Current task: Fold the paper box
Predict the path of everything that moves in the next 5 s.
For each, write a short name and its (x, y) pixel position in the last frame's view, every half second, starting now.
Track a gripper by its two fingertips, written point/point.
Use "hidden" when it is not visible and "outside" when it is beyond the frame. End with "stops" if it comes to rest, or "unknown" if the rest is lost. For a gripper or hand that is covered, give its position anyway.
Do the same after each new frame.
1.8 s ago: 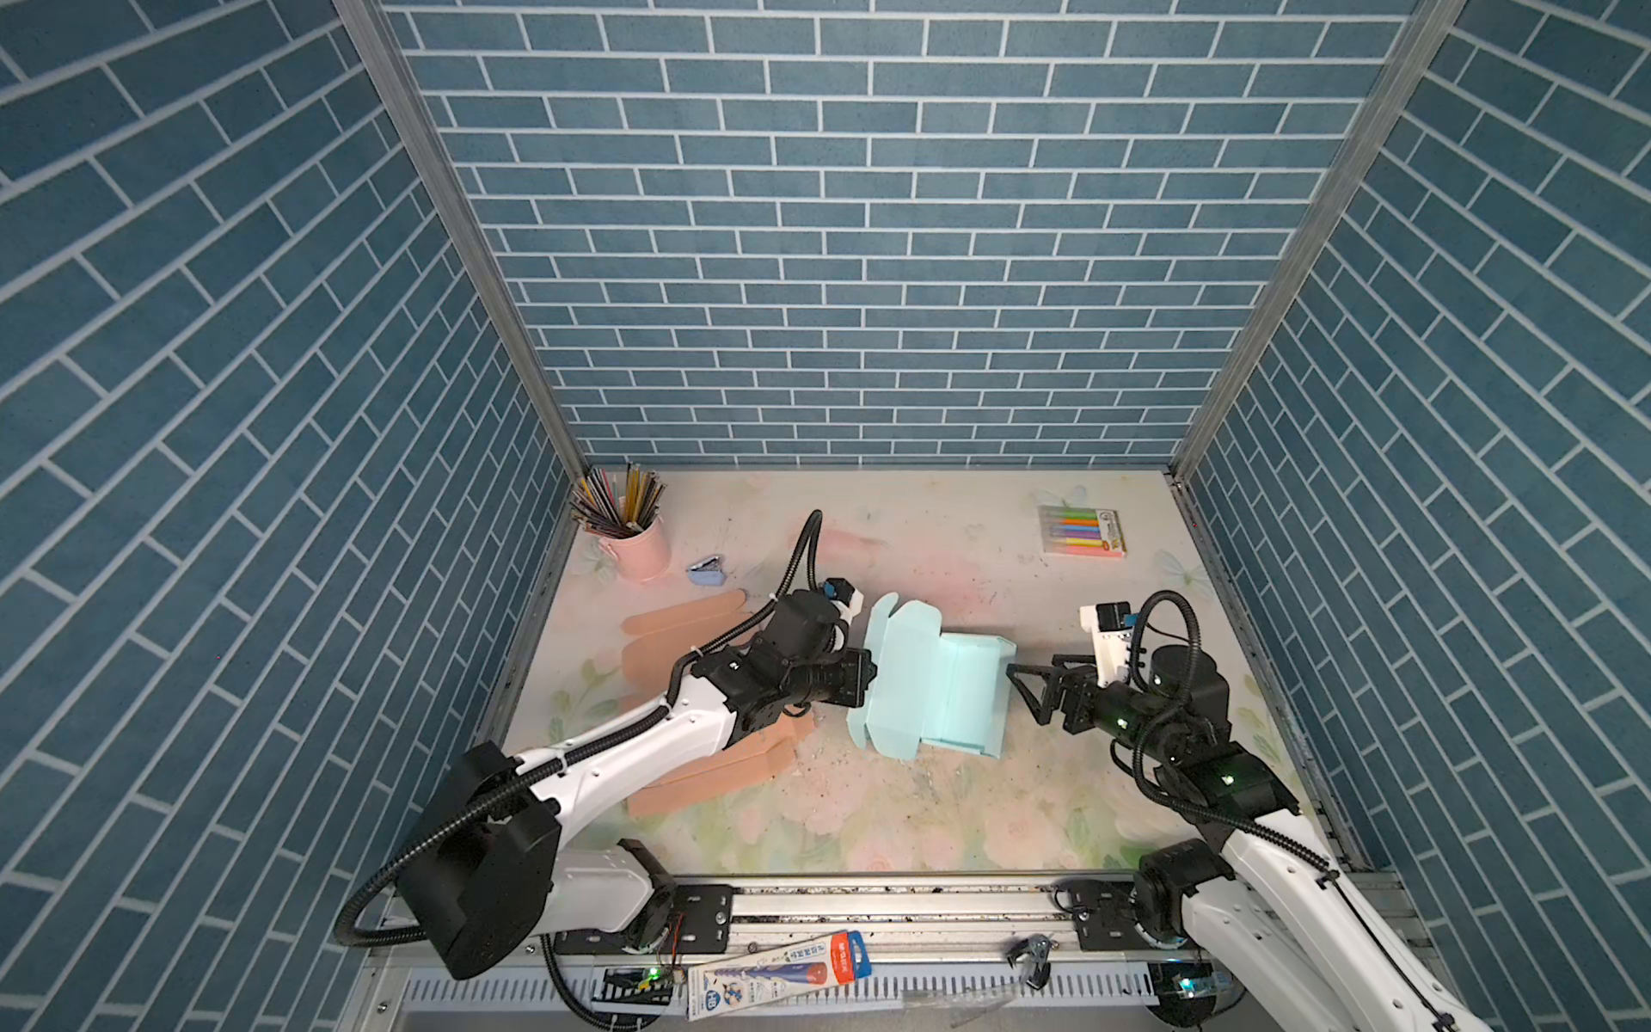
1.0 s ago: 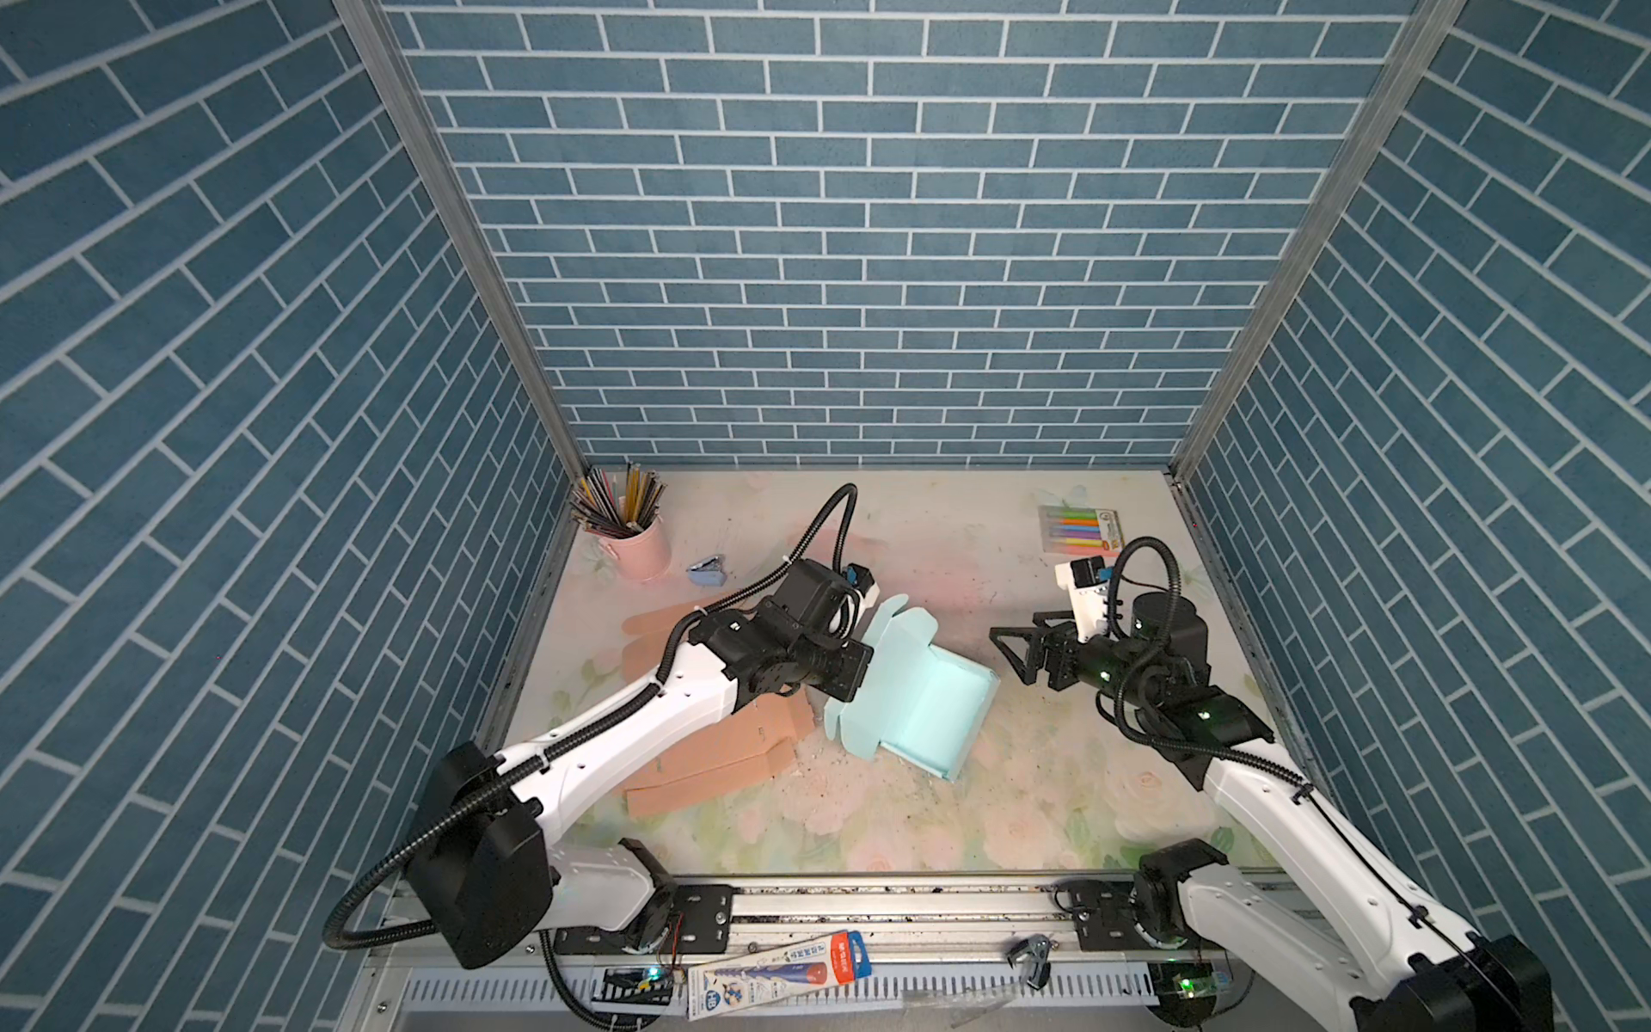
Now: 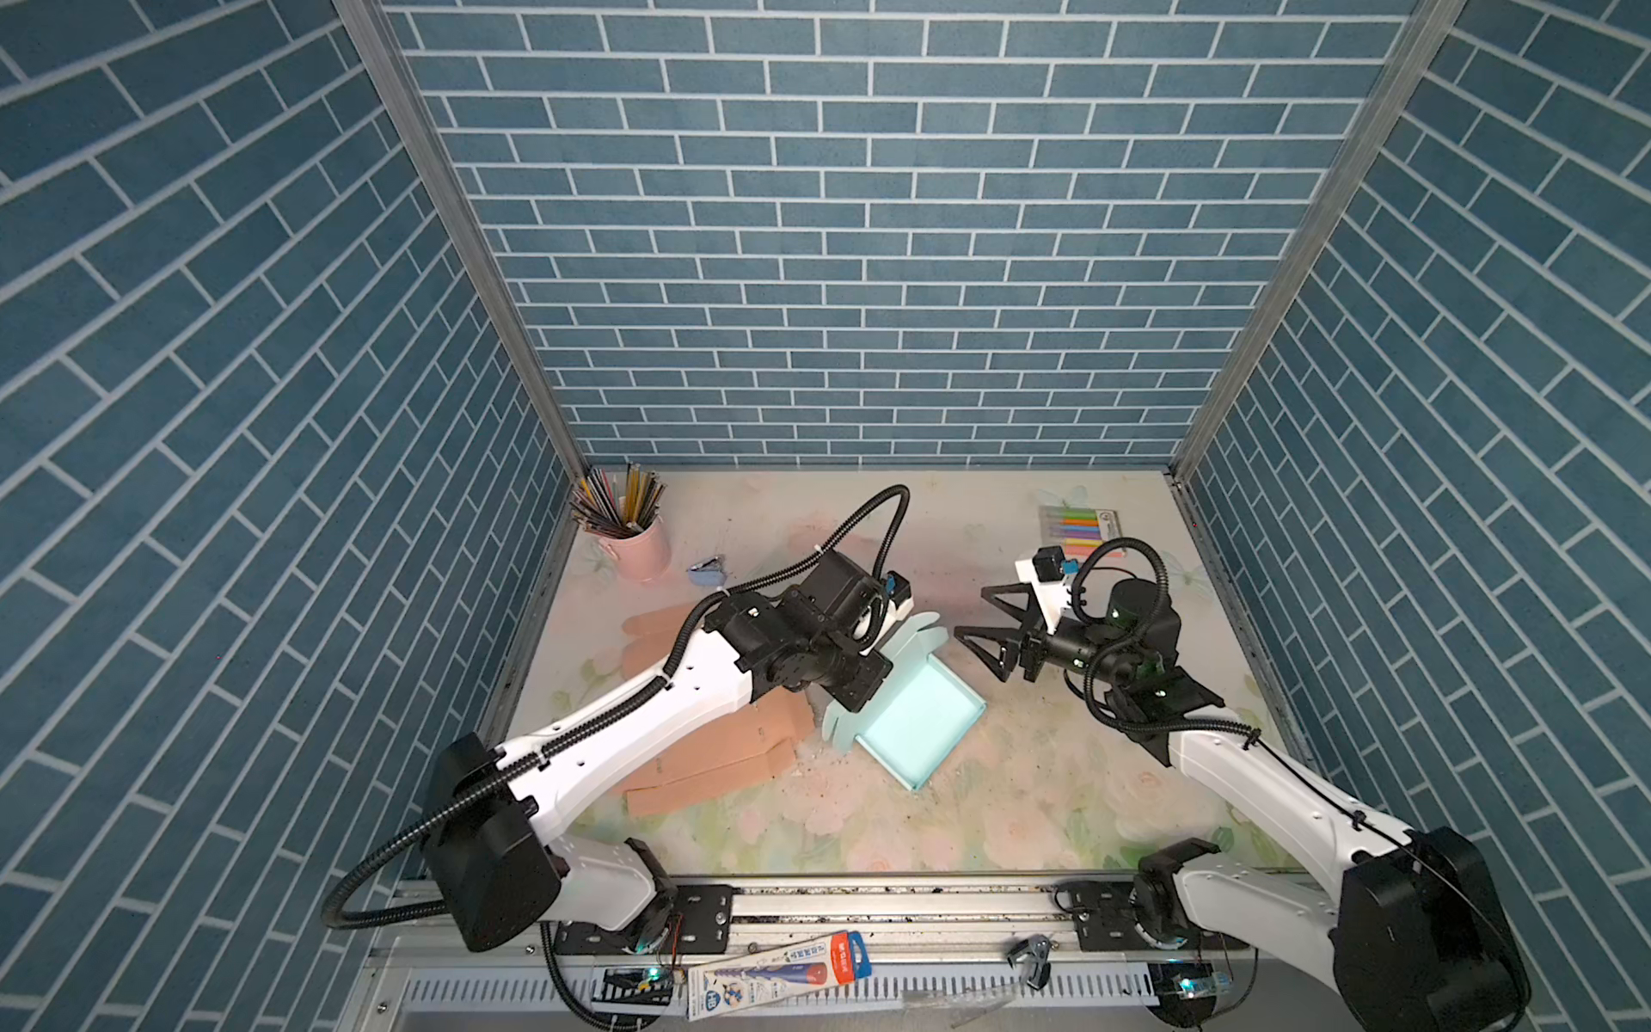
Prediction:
robot's left gripper: (876, 674)/(878, 675) (880, 679)/(882, 680) (881, 680)/(883, 682) (878, 676)/(879, 678) (873, 667)/(876, 670) (829, 637)/(872, 666) (811, 681)/(855, 696) (830, 684)/(849, 690) stops
robot's right gripper: (956, 630)/(981, 594) (953, 640)/(973, 606) (933, 649)/(947, 621) (930, 653)/(934, 643) (931, 651)/(932, 650) (940, 647)/(941, 646) (944, 645)/(944, 644) stops

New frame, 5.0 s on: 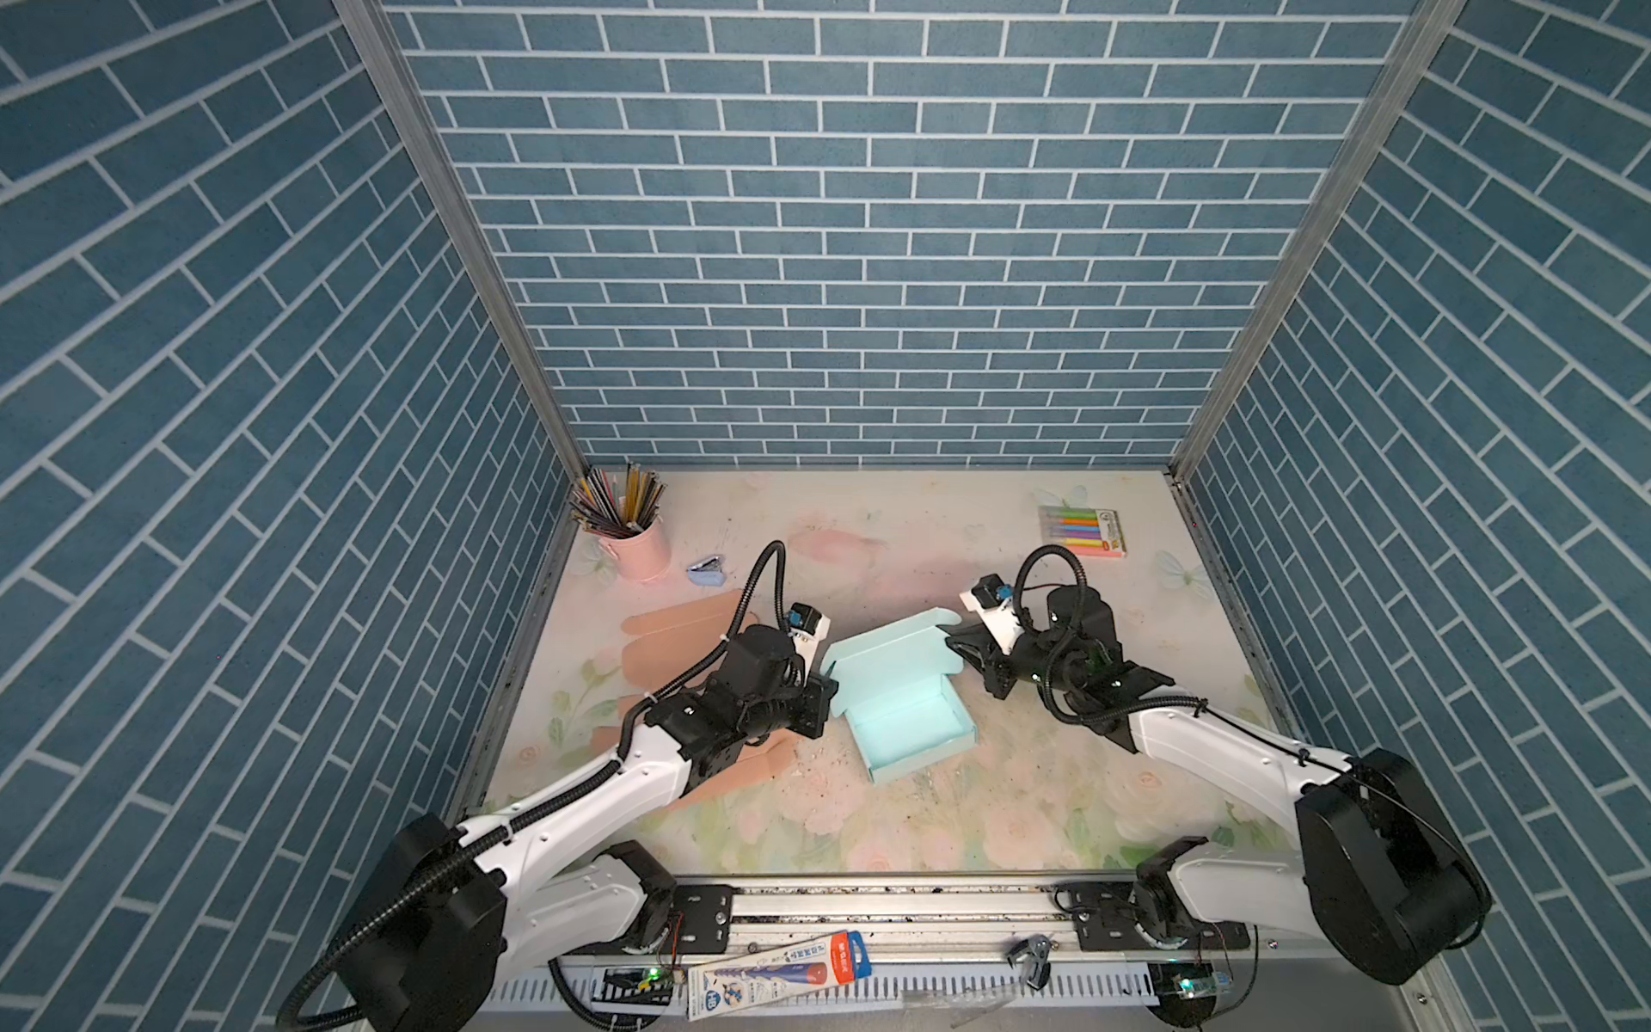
mint green paper box: (903, 694) (903, 694) (900, 686) (903, 669) (913, 642) (915, 641) (921, 649) (921, 658) (926, 663) (936, 671) (944, 671)
robot's left gripper: (836, 686)/(837, 687) (836, 685)/(837, 686) (839, 672)/(840, 672) (852, 644)/(853, 644) (862, 616)/(864, 617) (870, 613)/(872, 613) (873, 632)/(874, 632) (873, 638)/(875, 638) (877, 646)/(878, 647) (888, 655)/(889, 656) (892, 660)/(894, 661)
robot's right gripper: (947, 641)/(950, 637) (949, 641)/(950, 639) (950, 639)/(950, 639) (961, 642)/(963, 641) (963, 616)/(965, 615) (963, 620)/(966, 619) (964, 623)/(967, 622) (967, 640)/(970, 639) (970, 651)/(973, 650) (978, 666)/(983, 664) (988, 662)/(1007, 658)

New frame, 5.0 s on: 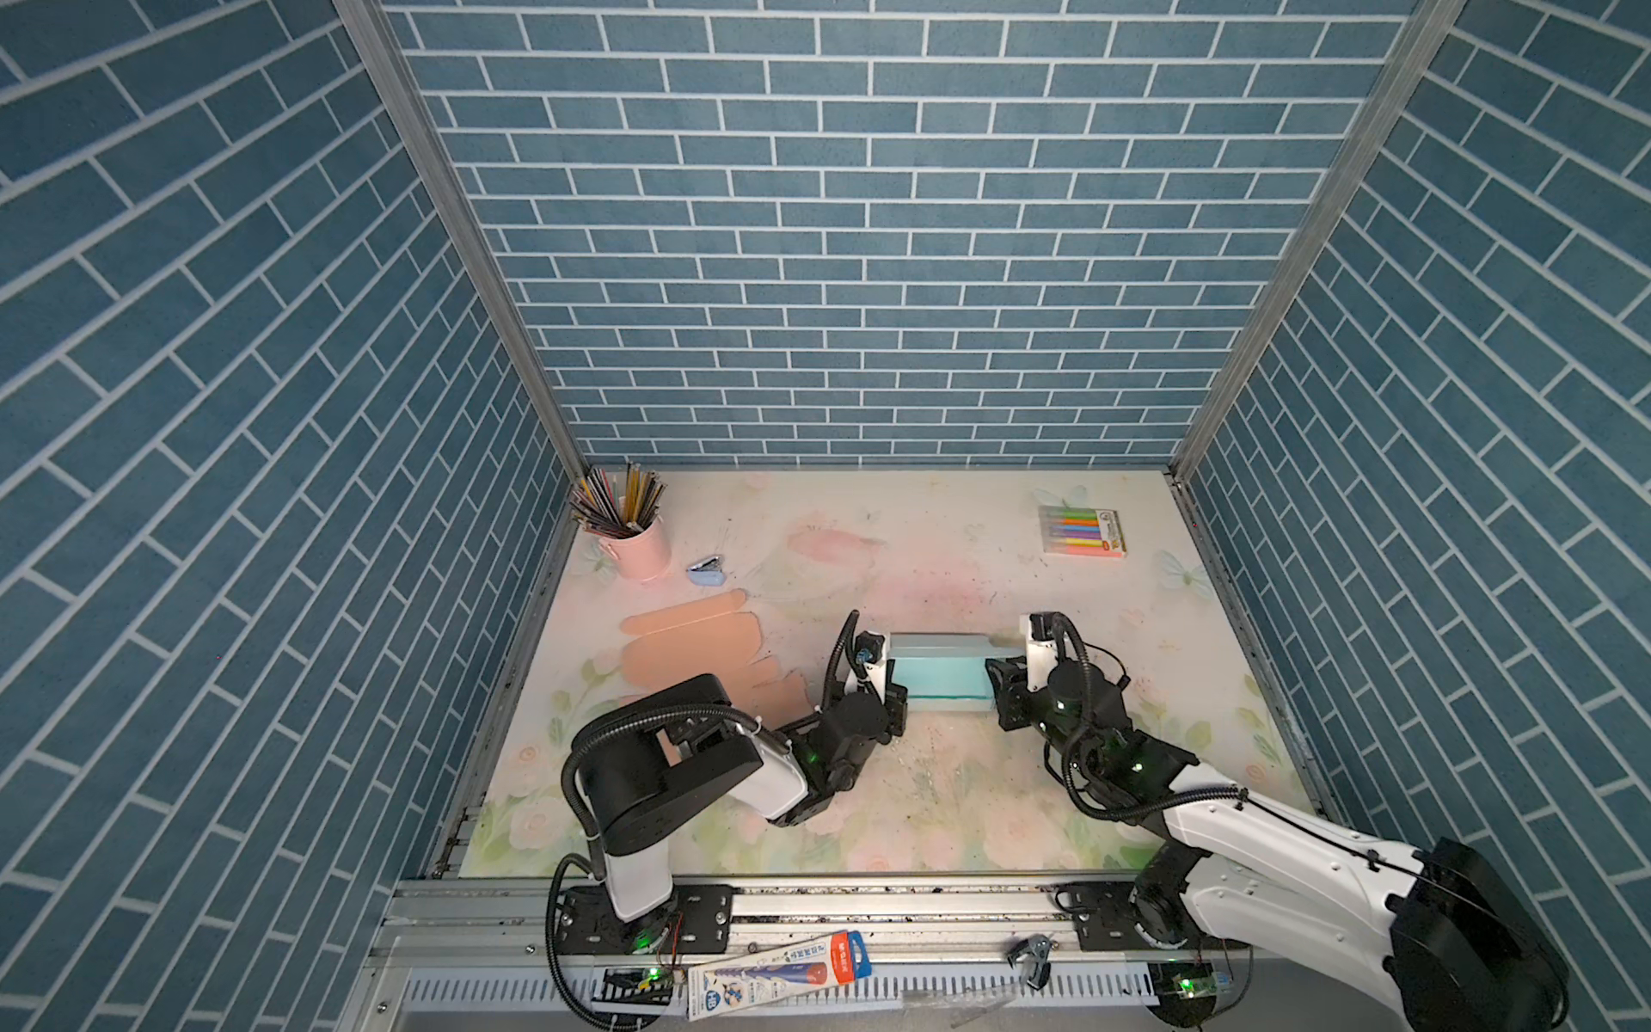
robot's left gripper: (892, 660)/(894, 661) (895, 659)/(896, 660) (896, 664)/(898, 664) (897, 677)/(902, 679) (898, 701)/(931, 717) (891, 721)/(940, 759) (864, 665)/(914, 683) (887, 648)/(929, 656) (887, 656)/(926, 663) (884, 664)/(922, 671) (883, 670)/(918, 676)
robot's right gripper: (988, 662)/(1007, 658) (1014, 645)/(1035, 642) (967, 610)/(986, 606) (949, 640)/(966, 635) (945, 654)/(960, 649) (947, 659)/(961, 655) (949, 672)/(963, 668) (954, 673)/(973, 668) (975, 661)/(1001, 659) (982, 678)/(1006, 677) (985, 689)/(1009, 688)

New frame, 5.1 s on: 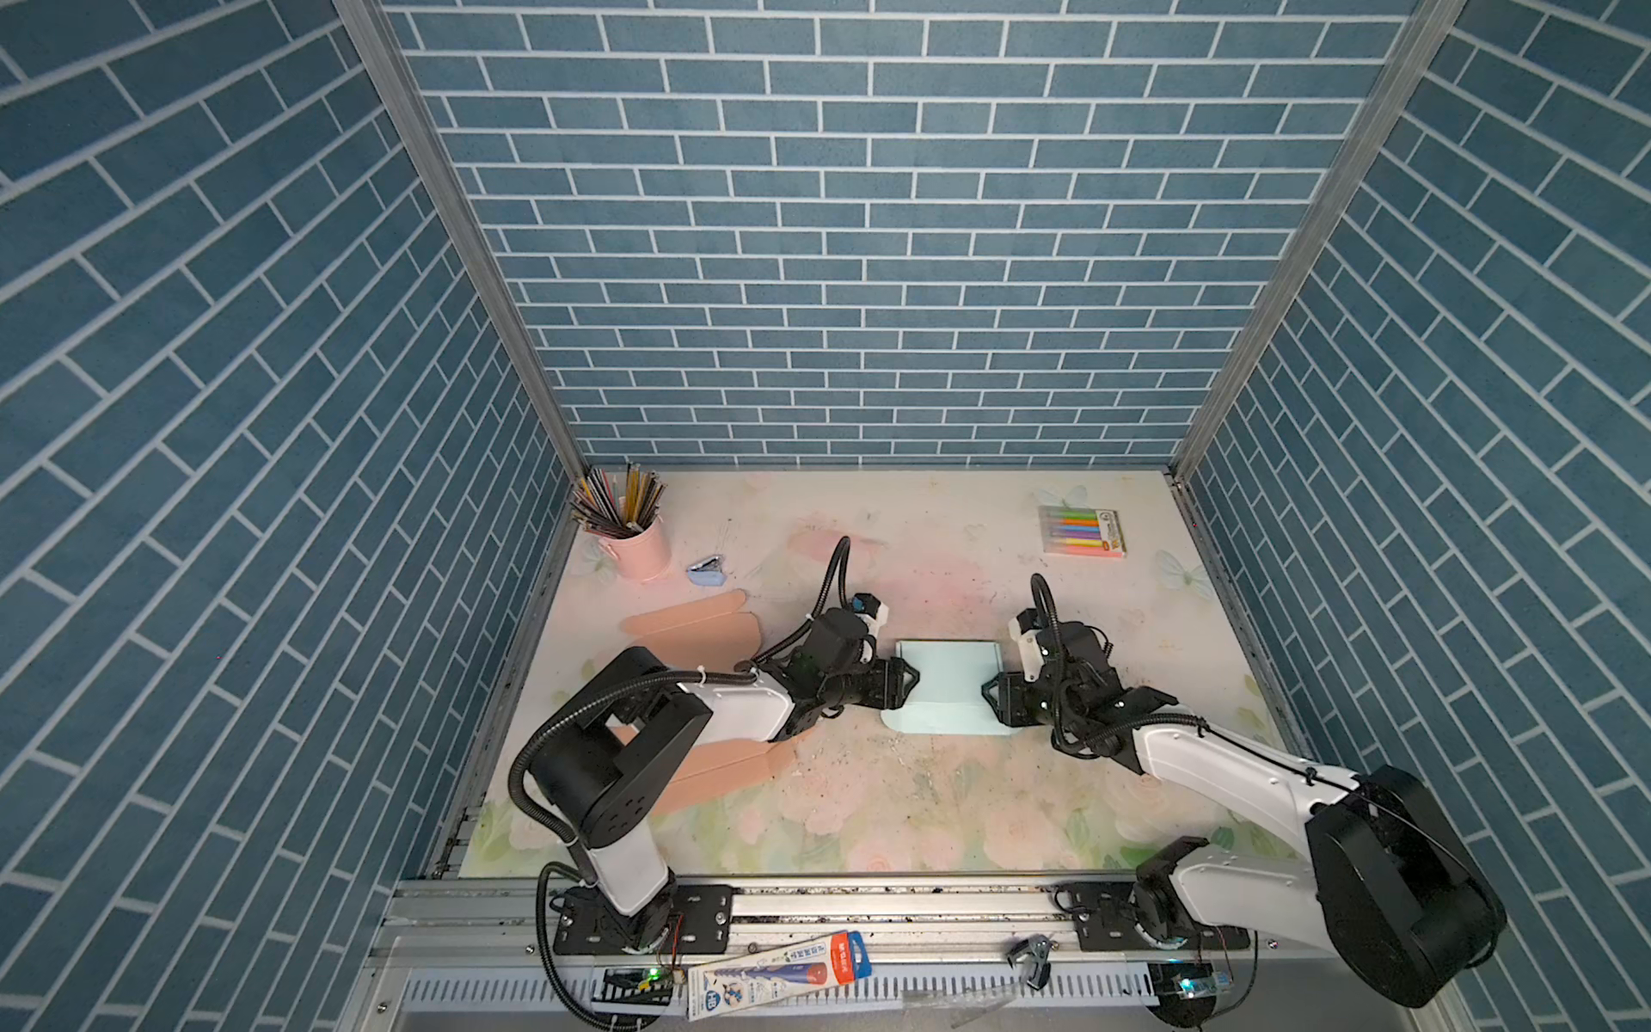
robot's left gripper: (884, 671)/(917, 676) (885, 674)/(912, 679) (885, 674)/(911, 678) (875, 679)/(899, 682) (864, 675)/(893, 679) (862, 686)/(897, 694) (876, 713)/(912, 723) (882, 717)/(917, 726) stops
robot's right gripper: (985, 690)/(1009, 689) (982, 690)/(1004, 689) (980, 689)/(1001, 688) (967, 689)/(987, 687) (968, 695)/(1002, 693) (976, 695)/(1013, 692) (974, 713)/(1010, 710) (970, 715)/(1006, 713) (963, 723)/(998, 720) stops

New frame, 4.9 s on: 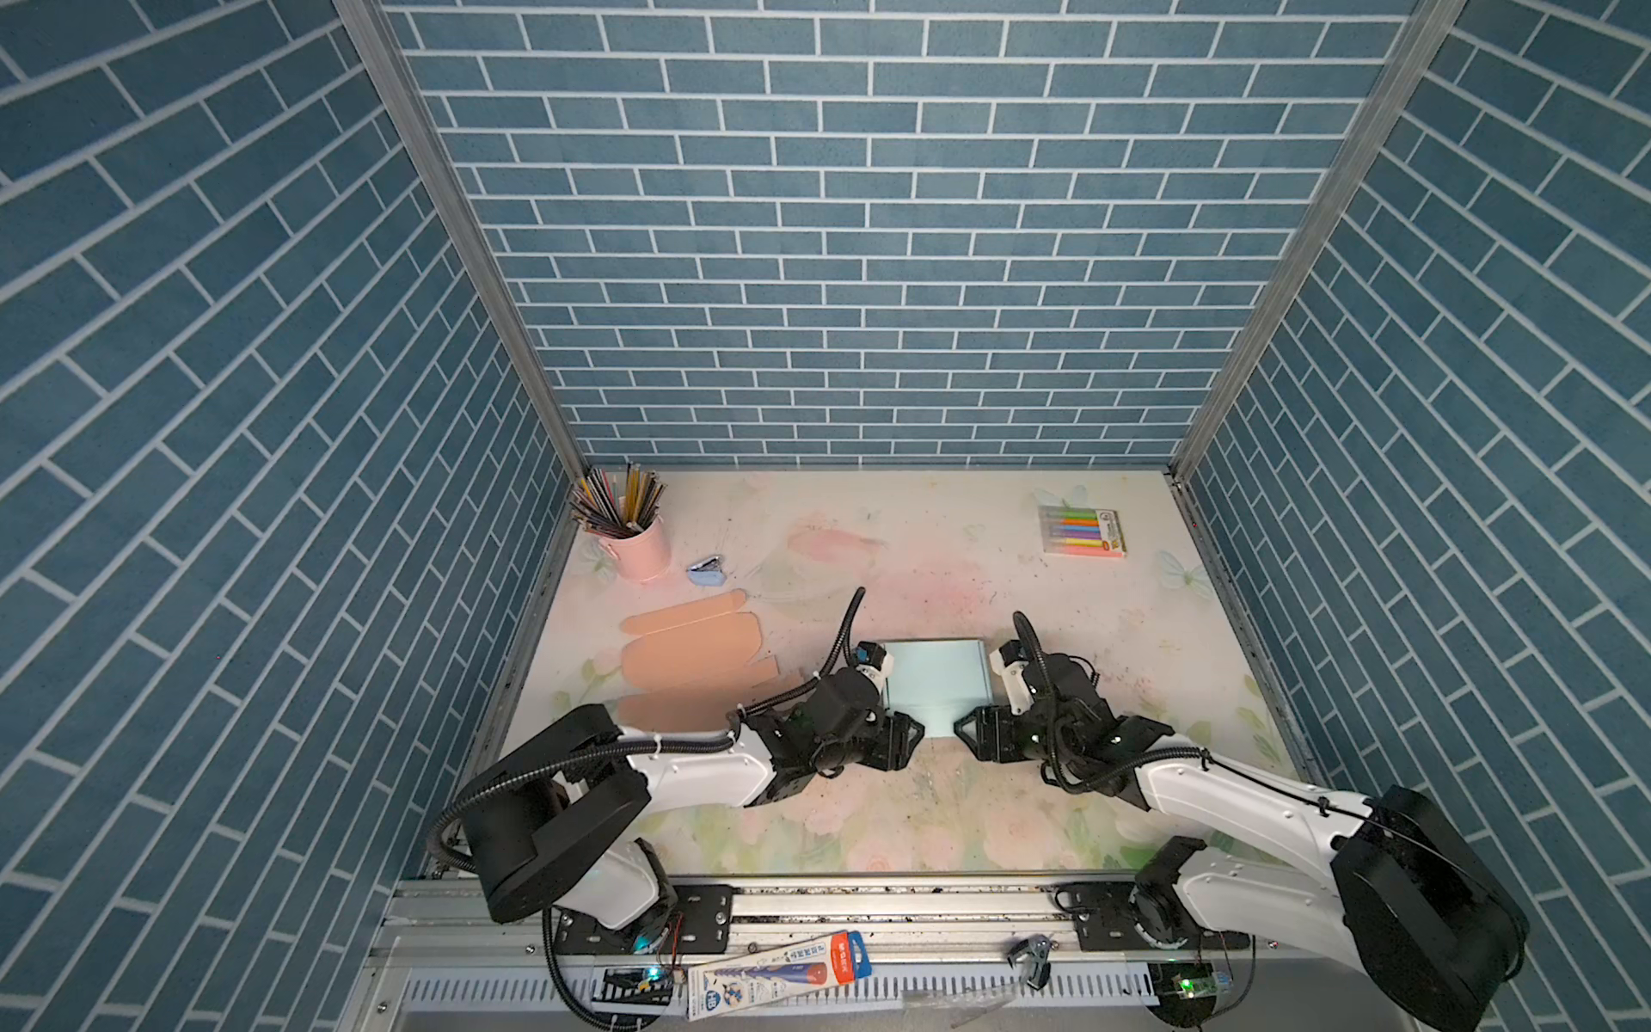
robot's left gripper: (888, 724)/(923, 732) (888, 724)/(923, 733) (888, 726)/(920, 734) (883, 722)/(914, 729) (862, 678)/(896, 682) (868, 657)/(900, 660) (871, 654)/(901, 657) (871, 654)/(901, 657) (877, 678)/(907, 684) (863, 690)/(893, 695) (855, 632)/(885, 635)

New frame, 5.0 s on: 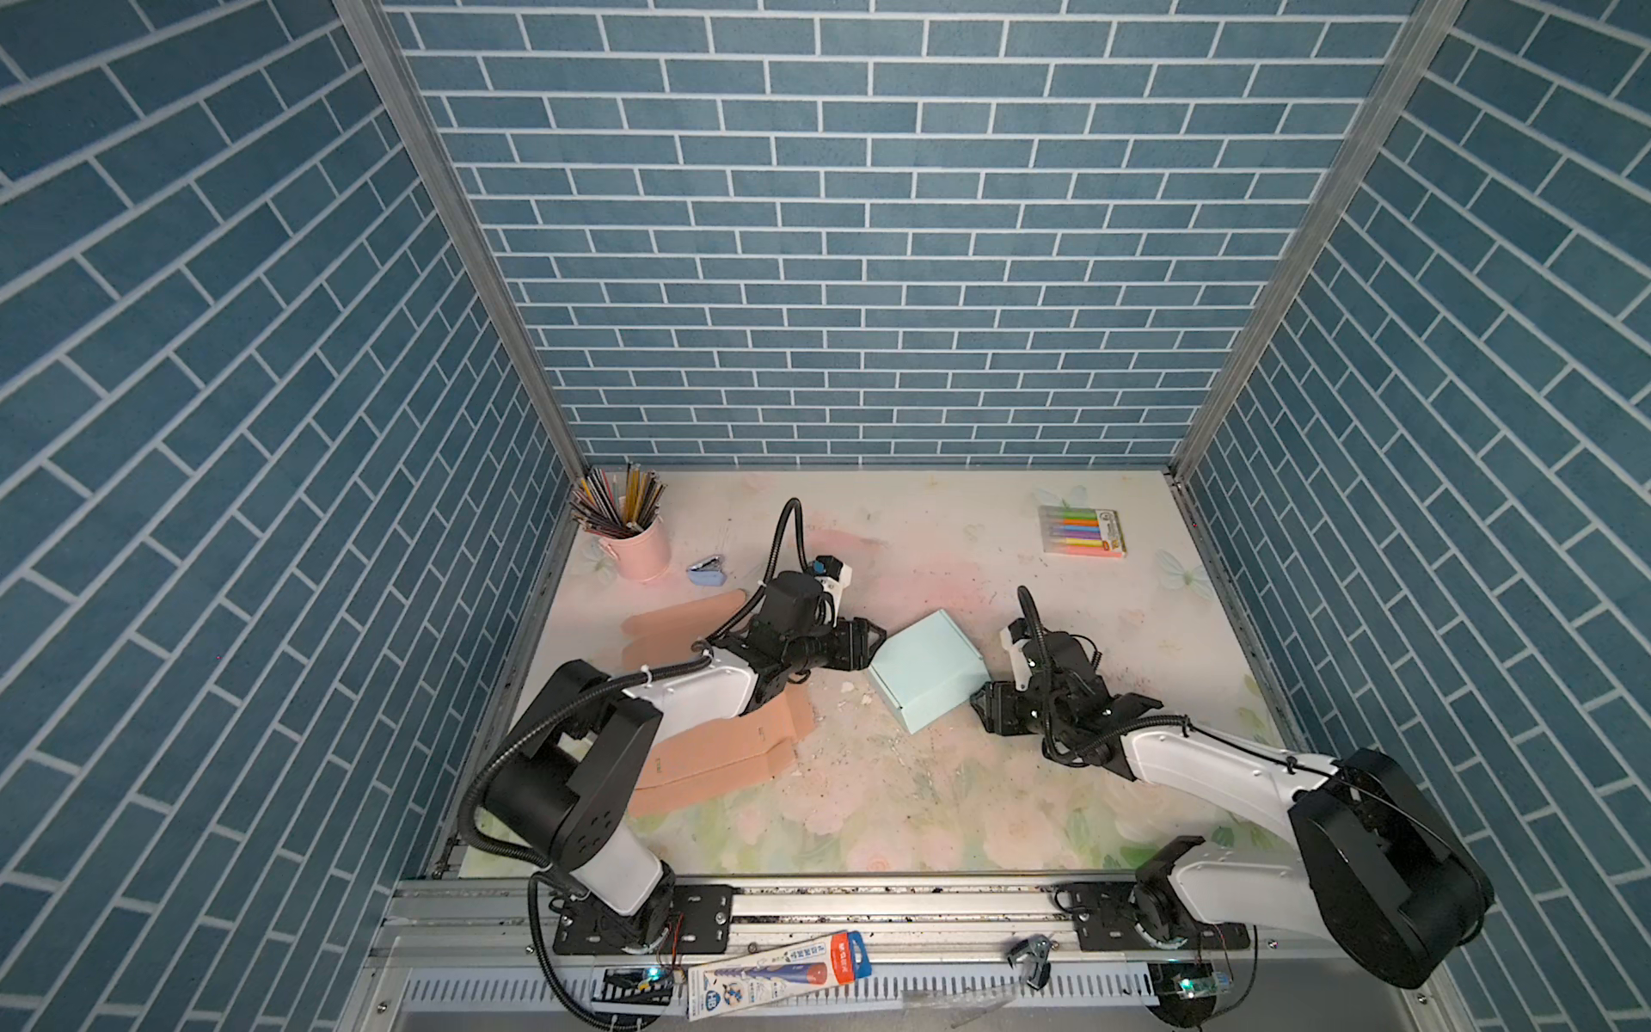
robot's left gripper: (855, 632)/(885, 635) (867, 628)/(895, 632) (869, 642)/(896, 647) (880, 662)/(907, 667) (881, 673)/(909, 679) (884, 689)/(912, 694) (888, 697)/(916, 702) (885, 703)/(914, 706) (889, 717)/(918, 721) (873, 689)/(902, 692) (887, 672)/(915, 674)
robot's right gripper: (972, 701)/(1004, 699) (967, 707)/(993, 705) (961, 712)/(986, 709) (960, 712)/(984, 709) (957, 708)/(981, 705) (960, 705)/(984, 702) (959, 704)/(983, 702) (953, 705)/(977, 702) (963, 707)/(987, 705) (968, 683)/(991, 684) (956, 659)/(978, 659)

